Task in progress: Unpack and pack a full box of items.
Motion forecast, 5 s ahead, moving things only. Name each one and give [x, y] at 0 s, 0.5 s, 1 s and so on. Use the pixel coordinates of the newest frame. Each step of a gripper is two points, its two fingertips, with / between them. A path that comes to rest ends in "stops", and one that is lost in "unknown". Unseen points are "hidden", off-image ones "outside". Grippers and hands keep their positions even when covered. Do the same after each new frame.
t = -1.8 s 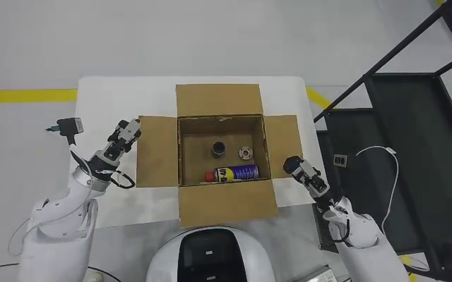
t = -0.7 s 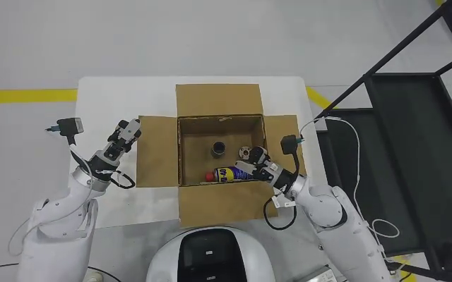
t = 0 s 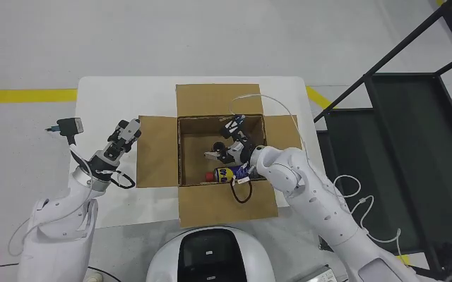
dark metal cylinder sleeve: [218, 149] [218, 149] [218, 149] [218, 149] [218, 149] [219, 146] [228, 144] [236, 141] [281, 130] [301, 126] [307, 125]
robot's right gripper: [204, 157]/[231, 133] [205, 155]/[233, 131] [203, 163]/[228, 139] [202, 161]/[227, 139] [208, 155]/[217, 147] [214, 148]/[225, 138] [231, 146]/[243, 136] [231, 146]/[243, 136] [275, 128]/[288, 123] [298, 123]/[311, 121] [298, 123]/[311, 121]

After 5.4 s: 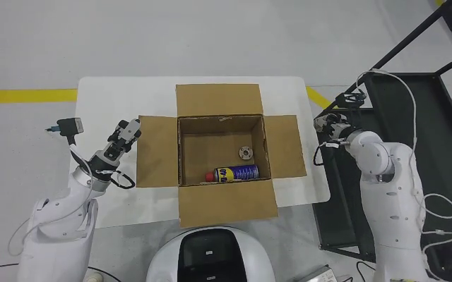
dark metal cylinder sleeve: [321, 124] [313, 131] [309, 135] [306, 138] [307, 139] hidden hidden [307, 139] hidden hidden hidden
robot's right gripper: [316, 120]/[329, 120] [307, 127]/[319, 128] [300, 133]/[311, 134] [294, 132]/[317, 136] [303, 112]/[333, 120] [273, 125]/[304, 116] [270, 130]/[301, 120] [236, 158]/[260, 126] [234, 163]/[252, 127] [237, 168]/[248, 130] [242, 167]/[245, 131]

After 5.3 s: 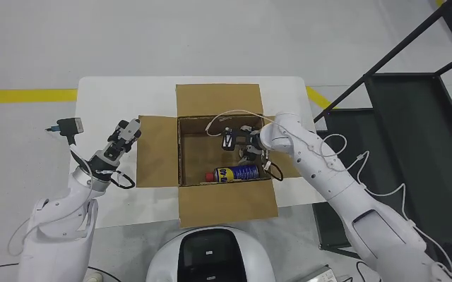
round silver flange: [246, 153] [246, 153] [246, 153] [245, 154] [243, 153] [237, 151] [233, 152] [234, 152] [239, 149] [278, 140] [301, 141]
robot's right gripper: [241, 166]/[245, 130] [240, 169]/[244, 135] [240, 167]/[244, 134] [241, 169]/[244, 140] [242, 162]/[243, 150] [230, 155]/[230, 144] [231, 159]/[231, 146] [232, 159]/[232, 146] [234, 155]/[235, 141] [271, 141]/[274, 128] [296, 146]/[302, 134]

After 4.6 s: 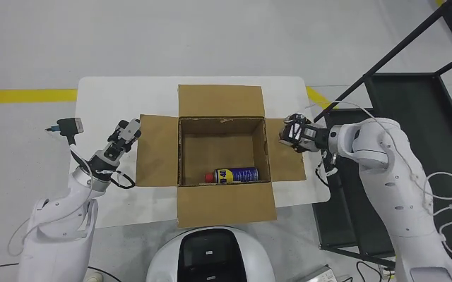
round silver flange: [286, 138] [302, 141] [304, 142] [318, 152] [314, 165] [312, 167] stops
robot's right gripper: [278, 142]/[282, 129] [297, 146]/[302, 135] [297, 146]/[302, 135] [313, 155]/[318, 144] [309, 170]/[314, 162] [307, 170]/[312, 162] [304, 171]/[311, 159] [312, 173]/[326, 148] [312, 161]/[325, 130] [293, 173]/[298, 132] [291, 172]/[297, 131]

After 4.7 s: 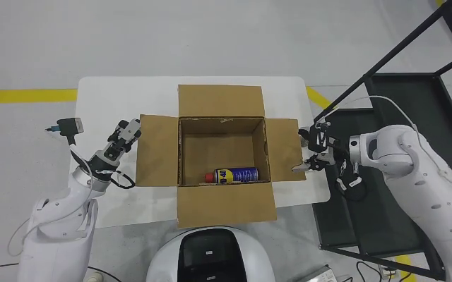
WD-40 spray can: [232, 176] [232, 176] [232, 176] [232, 176] [232, 176] [232, 176] [232, 176] [232, 176] [232, 173] [227, 164] [228, 154]
robot's right gripper: [293, 173]/[298, 132] [278, 174]/[282, 130] [247, 176]/[250, 135] [246, 175]/[249, 133] [238, 181]/[238, 141] [235, 184]/[233, 146] [233, 186]/[230, 151] [230, 188]/[227, 154] [230, 184]/[227, 159] [224, 173]/[222, 157] [215, 165]/[213, 146]

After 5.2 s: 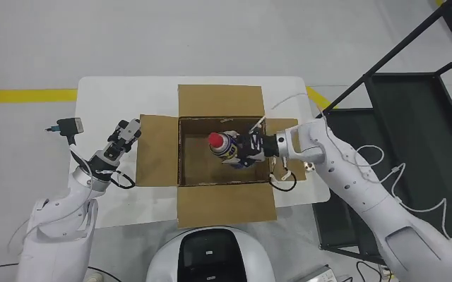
WD-40 spray can: [230, 151] [238, 149] [255, 147] [297, 146] [296, 140] [318, 153] [328, 163] [336, 168] [332, 178] [324, 178] [319, 178]
robot's right gripper: [222, 164]/[222, 143] [234, 162]/[235, 141] [249, 158]/[251, 136] [290, 155]/[296, 134] [288, 150]/[296, 129] [317, 166]/[328, 151] [317, 167]/[328, 152] [331, 173]/[344, 160] [322, 182]/[335, 172] [315, 179]/[328, 170] [310, 177]/[323, 169]

